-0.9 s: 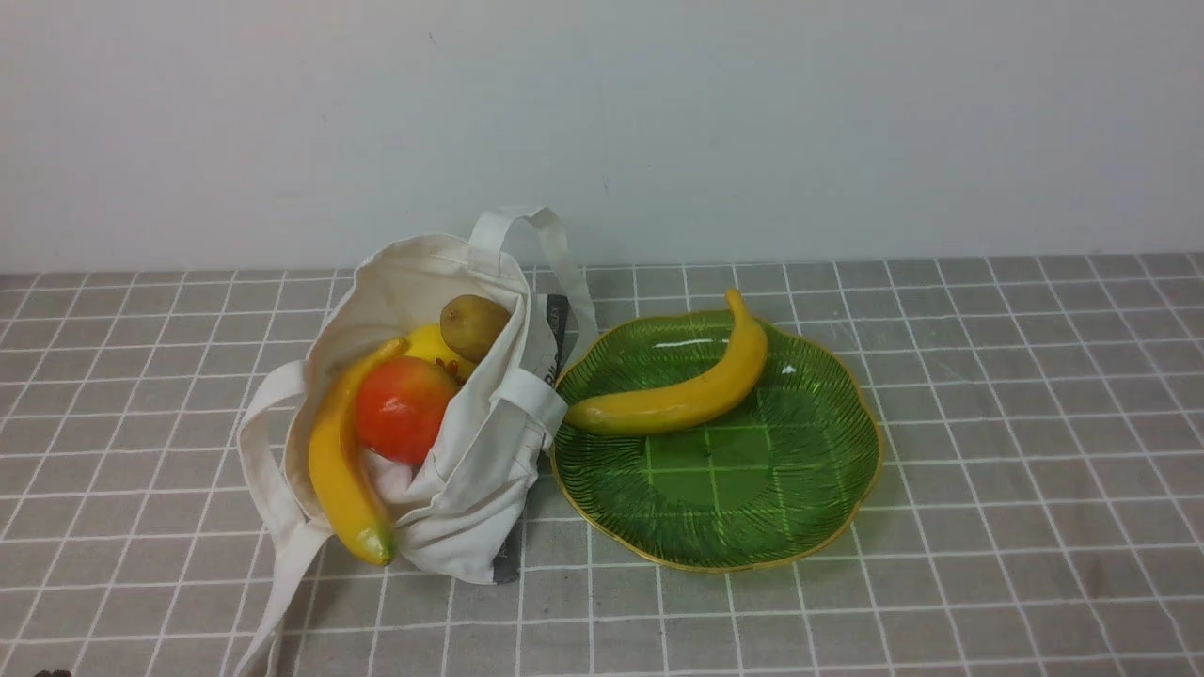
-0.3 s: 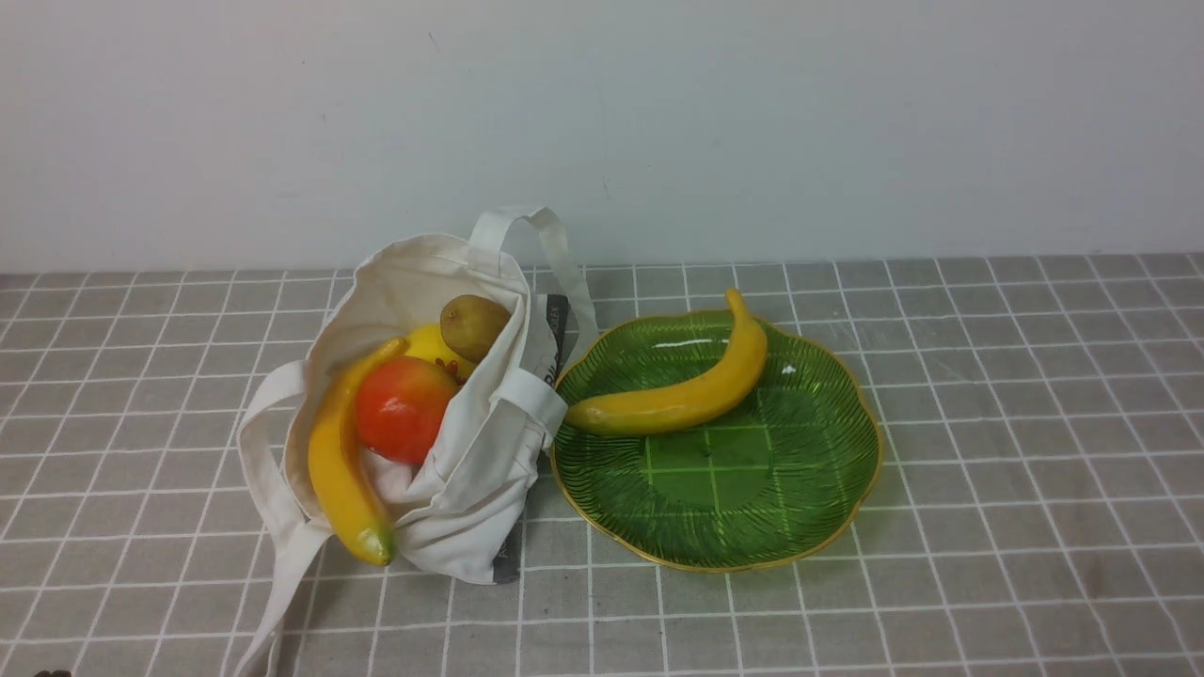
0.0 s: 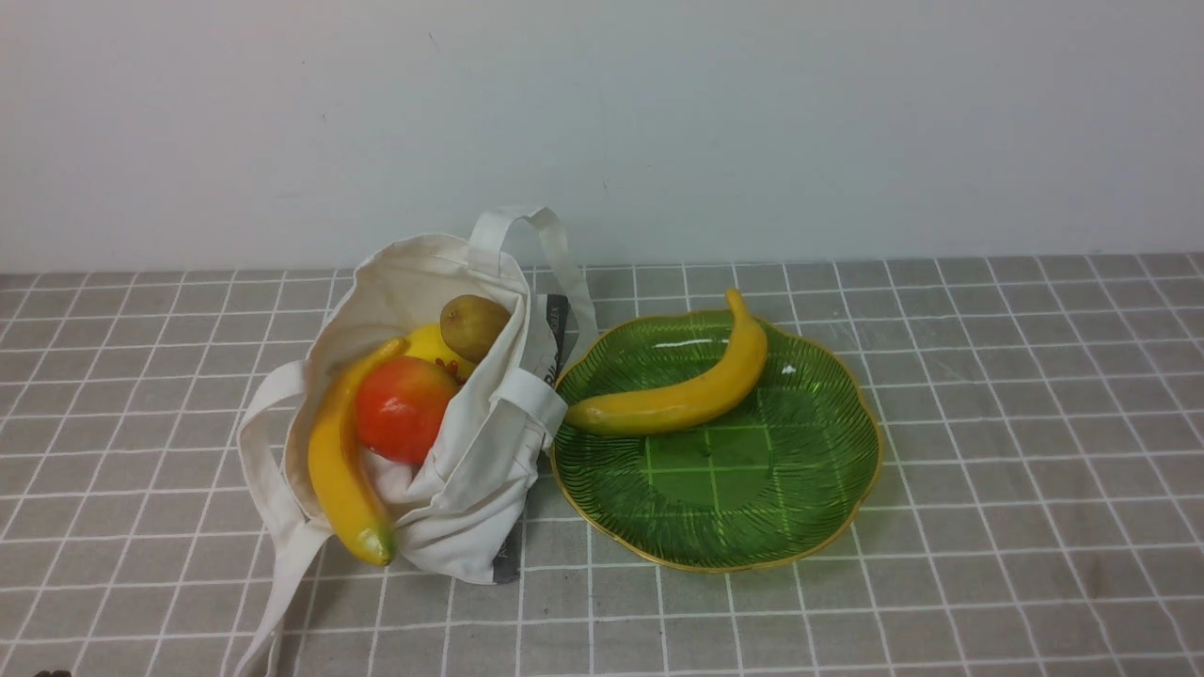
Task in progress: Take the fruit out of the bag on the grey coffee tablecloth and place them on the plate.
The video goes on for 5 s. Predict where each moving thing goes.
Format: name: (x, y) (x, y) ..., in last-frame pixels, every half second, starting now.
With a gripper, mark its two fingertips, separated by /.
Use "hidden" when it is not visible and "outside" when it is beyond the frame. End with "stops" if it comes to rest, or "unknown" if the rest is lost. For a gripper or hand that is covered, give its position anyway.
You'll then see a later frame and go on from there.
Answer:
yellow banana: (342, 457) (342, 457) (342, 457) (342, 457) (342, 457) (342, 457) (342, 457) (346, 457) (350, 425) (476, 340) (645, 386)
round red fruit: (408, 410) (408, 410) (408, 410) (408, 410) (408, 410) (408, 410) (408, 410) (410, 410) (455, 418) stops
robot's left gripper: outside outside (173, 675)/(173, 675) (79, 574)/(79, 574) outside (267, 528)/(312, 516) (298, 496)/(368, 473) (331, 509)/(394, 482) (324, 475)/(363, 462) (320, 361)/(364, 354) (627, 388)/(669, 402)

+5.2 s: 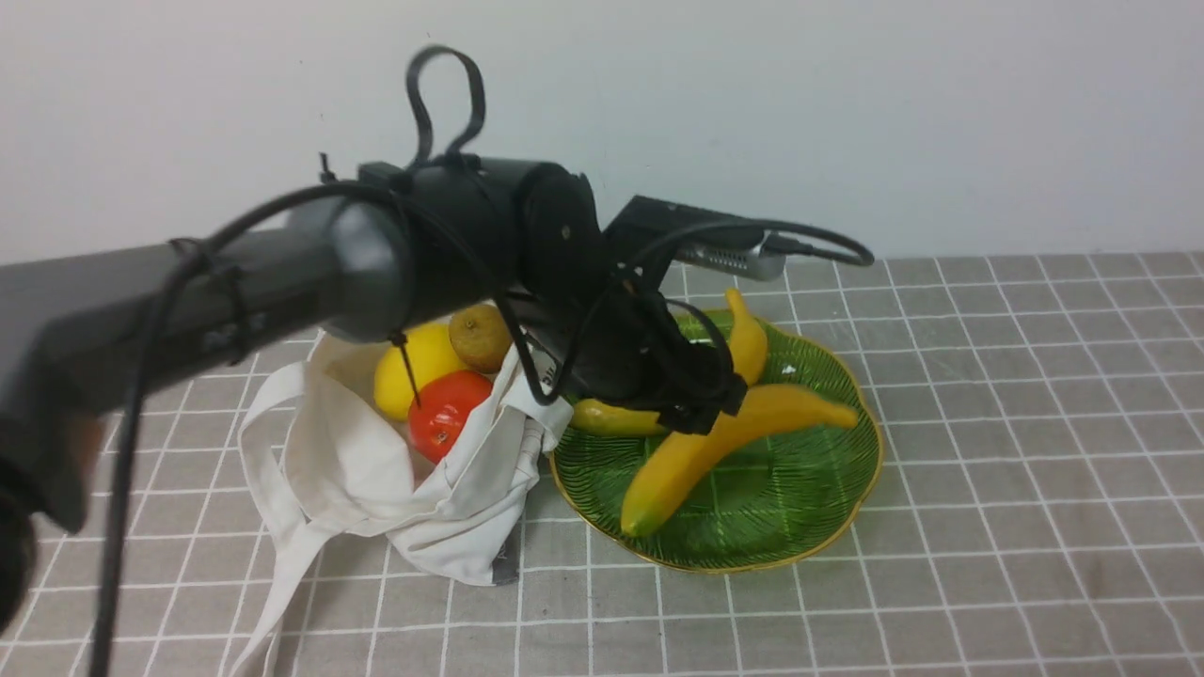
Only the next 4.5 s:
robot's left gripper: (647, 401)/(709, 423) (631, 364)/(663, 380) (363, 333)/(363, 333) (264, 563)/(264, 563) outside (173, 675)/(173, 675) (59, 672)/(59, 672) outside stops

